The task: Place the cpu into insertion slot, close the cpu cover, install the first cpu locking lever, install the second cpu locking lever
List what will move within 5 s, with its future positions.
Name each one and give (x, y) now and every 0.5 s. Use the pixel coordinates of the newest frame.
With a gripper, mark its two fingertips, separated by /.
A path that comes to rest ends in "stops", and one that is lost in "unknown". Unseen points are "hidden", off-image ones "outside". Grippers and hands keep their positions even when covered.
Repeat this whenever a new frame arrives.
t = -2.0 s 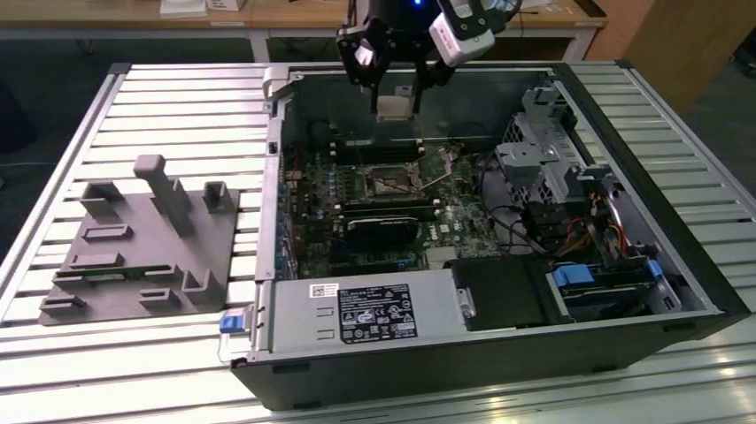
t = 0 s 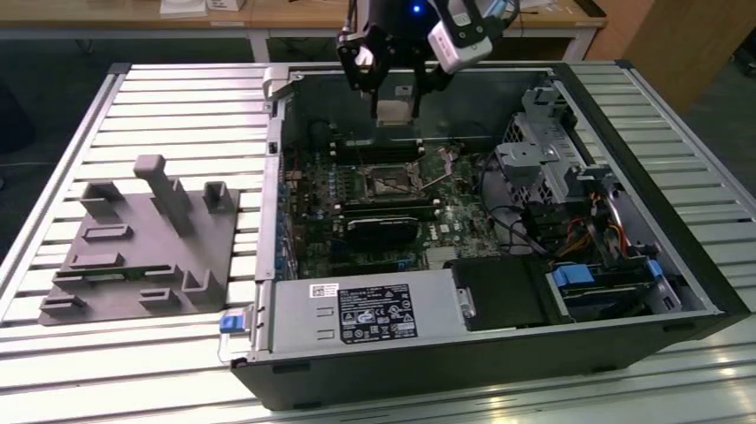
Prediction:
silver cpu chip: (395, 112) (394, 114) (393, 116) (393, 118) (393, 119) (393, 122) (393, 124) (393, 127) (392, 130) stops
gripper: (410, 125)/(376, 126) (410, 127)/(376, 127) (409, 129)/(376, 129) (409, 130)/(376, 131) (409, 132)/(376, 132) (409, 134)/(376, 134) (408, 136)/(376, 136) (408, 138)/(376, 139) (407, 141)/(375, 141) stops

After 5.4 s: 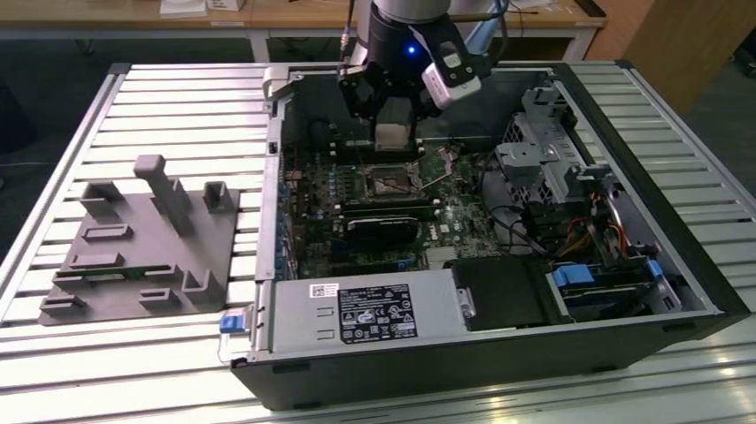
silver cpu chip: (392, 137) (392, 139) (392, 141) (392, 145) (391, 148) (391, 151) (390, 154) (390, 156) stops
gripper: (407, 147)/(375, 147) (406, 149)/(375, 149) (406, 151)/(375, 151) (406, 153)/(375, 153) (405, 156)/(375, 157) (405, 160)/(374, 161) (404, 164)/(374, 165) (404, 166)/(374, 167) stops

